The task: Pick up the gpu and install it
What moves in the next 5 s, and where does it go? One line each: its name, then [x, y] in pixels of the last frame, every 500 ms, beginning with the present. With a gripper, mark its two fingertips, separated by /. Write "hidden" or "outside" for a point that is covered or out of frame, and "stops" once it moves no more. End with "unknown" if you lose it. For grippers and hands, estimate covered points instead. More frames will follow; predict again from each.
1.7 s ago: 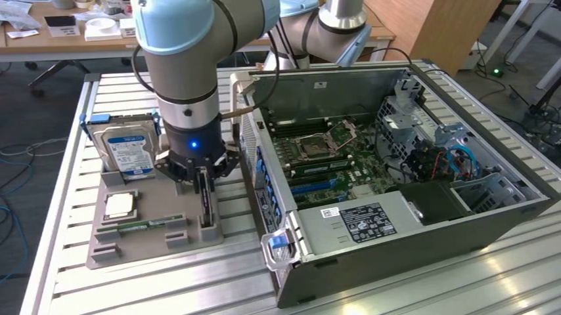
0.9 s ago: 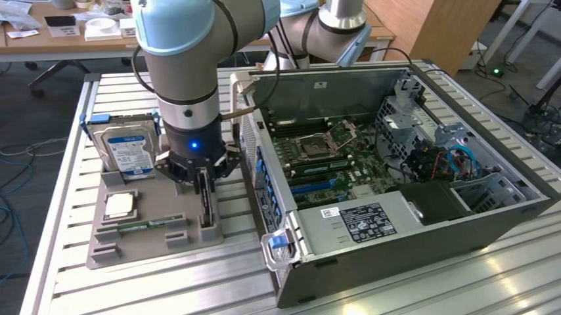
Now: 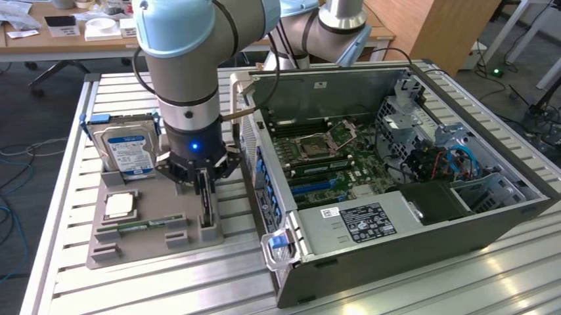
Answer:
black graphics card: [206, 196] [206, 196] [206, 196] [207, 196] [207, 196] [207, 195] [207, 194] [206, 193] [206, 192] [206, 189] [204, 181]
gripper: [212, 190]/[198, 192] [212, 190]/[198, 192] [212, 190]/[198, 192] [212, 190]/[199, 192] [210, 191]/[201, 192] [210, 191]/[201, 192] [210, 191]/[200, 192] [210, 191]/[200, 192] [210, 189]/[200, 191] [209, 184]/[199, 185] [208, 176]/[198, 177]

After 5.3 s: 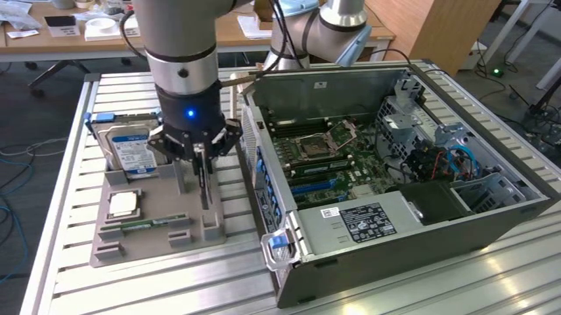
black graphics card: [203, 176] [202, 166] [201, 156] [200, 146] [199, 136] [199, 126] [198, 115] [197, 104] [196, 92] stops
gripper: [208, 171]/[198, 173] [207, 163]/[197, 164] [207, 153]/[196, 155] [206, 144]/[195, 145] [205, 135]/[194, 136] [205, 125]/[193, 126] [204, 115]/[192, 116] [204, 106]/[192, 107] [204, 95]/[191, 97] stops

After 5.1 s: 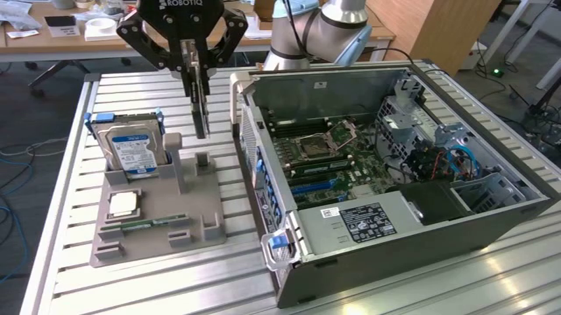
black graphics card: [195, 89] [195, 87] [195, 84] [195, 82] [195, 81] [196, 81] [202, 81] [208, 80] [215, 79] [223, 78] [232, 78]
gripper: [204, 93]/[190, 94] [204, 92]/[190, 94] [203, 87]/[190, 89] [203, 86]/[190, 87] [203, 86]/[190, 87] [204, 86]/[191, 87] [208, 86]/[195, 87] [213, 85]/[200, 86] [219, 84]/[206, 85] [227, 83]/[214, 84] [235, 82]/[222, 83]

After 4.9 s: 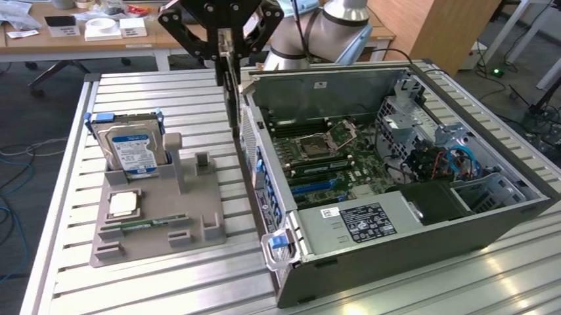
black graphics card: [231, 78] [239, 77] [248, 77] [256, 76] [265, 75] [273, 75] [282, 74] [292, 74] [302, 73] [311, 73] [320, 72]
gripper: [234, 82]/[221, 83] [241, 81]/[229, 82] [249, 80]/[237, 81] [257, 79]/[245, 80] [265, 78]/[253, 79] [273, 77]/[262, 78] [282, 76]/[270, 77] [291, 75]/[279, 76] [300, 74]/[289, 75] [308, 73]/[297, 74] [317, 72]/[306, 73]

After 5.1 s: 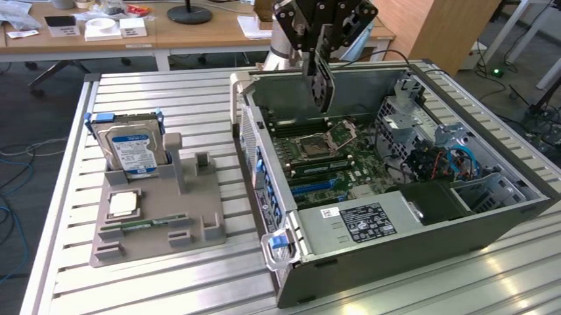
black graphics card: [322, 72] [330, 71] [338, 70] [347, 70] [355, 69] [362, 69] [369, 69] [376, 68] [384, 68] [392, 67] [399, 66]
gripper: [318, 72]/[307, 72] [326, 71]/[316, 72] [334, 70]/[324, 70] [342, 69]/[332, 69] [349, 68]/[339, 69] [356, 67]/[346, 68] [363, 66]/[354, 67] [371, 65]/[361, 66] [380, 64]/[370, 65] [388, 63]/[379, 64] [396, 62]/[387, 63]

